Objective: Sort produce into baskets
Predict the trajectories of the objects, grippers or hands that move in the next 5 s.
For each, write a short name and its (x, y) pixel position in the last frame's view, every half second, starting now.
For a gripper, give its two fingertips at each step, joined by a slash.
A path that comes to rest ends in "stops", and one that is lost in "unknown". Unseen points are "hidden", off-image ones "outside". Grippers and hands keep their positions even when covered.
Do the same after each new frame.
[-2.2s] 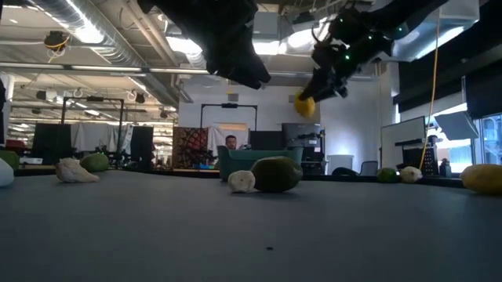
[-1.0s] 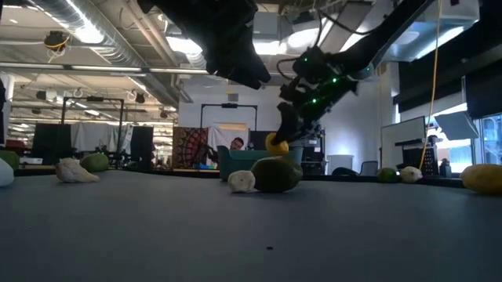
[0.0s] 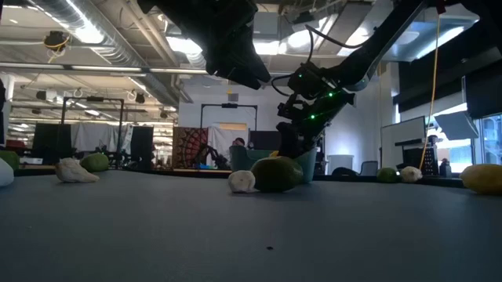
robot's right gripper: (278, 159)/(284, 159) (276, 159)/(286, 159) (277, 145)/(287, 146) (305, 124)/(313, 125) (361, 125)/(364, 127) (404, 121)/(405, 124) (424, 119)/(422, 121) (467, 141)/(457, 137) (495, 170)/(482, 163) (491, 176)/(479, 169) (493, 182)/(486, 177)

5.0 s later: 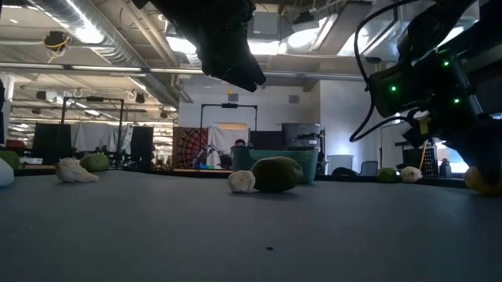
yellow lemon: (486, 179) (486, 179) (443, 162) (377, 143) (321, 125) (299, 124) (297, 144) (296, 153) (296, 153) (294, 166) (294, 166)
robot's left gripper: (256, 90)/(264, 83) (256, 90)/(264, 83) (256, 90)/(264, 83) (256, 90)/(264, 83) (256, 90)/(264, 83) (256, 90)/(263, 83) (256, 91)/(264, 84) (256, 91)/(264, 85) (256, 91)/(264, 85) (253, 86)/(260, 79) (195, 93)/(201, 87)
robot's right gripper: (493, 182)/(486, 177) (493, 182)/(485, 177) (443, 163)/(439, 160) (368, 142)/(368, 140) (309, 117)/(312, 117) (292, 121)/(296, 119) (294, 141)/(300, 140) (293, 149)/(299, 148) (293, 149)/(299, 148) (287, 138)/(297, 137) (274, 97)/(277, 103)

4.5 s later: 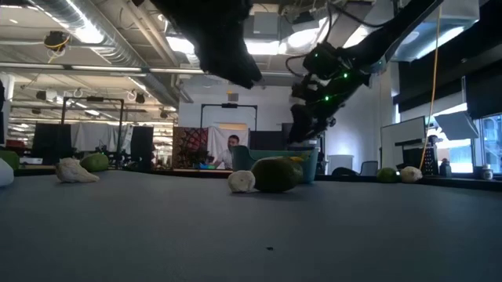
beige seashell: (75, 172) (75, 172) (75, 172) (75, 172) (75, 172) (75, 172) (78, 172) (84, 155) (89, 139) (59, 87) (9, 53)
robot's left gripper: (253, 86)/(260, 79) (195, 93)/(201, 87) (143, 109)/(151, 107) (110, 120)/(123, 124) (94, 150)/(107, 157) (83, 174)/(95, 181) (91, 182)/(95, 184) (94, 181)/(95, 182) (110, 149)/(110, 149) (103, 100)/(102, 98) outside
robot's right gripper: (287, 138)/(297, 137) (274, 97)/(277, 103) (305, 119)/(295, 123) (300, 117)/(292, 123) (299, 117)/(291, 122) (299, 116)/(291, 122) (298, 115)/(290, 121) (296, 113)/(288, 119) (298, 116)/(290, 123) (295, 113)/(289, 121) (295, 112)/(289, 121)

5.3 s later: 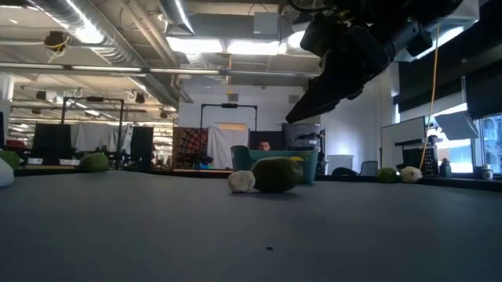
robot's left gripper: outside outside outside outside outside outside outside outside outside outside (21, 90)/(10, 81)

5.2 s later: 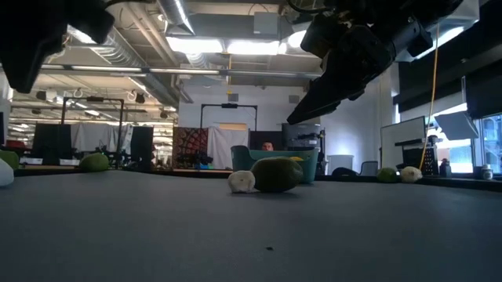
robot's left gripper: (21, 92)/(15, 90) (22, 93)/(17, 91) outside outside outside outside (1, 108)/outside outside outside outside outside

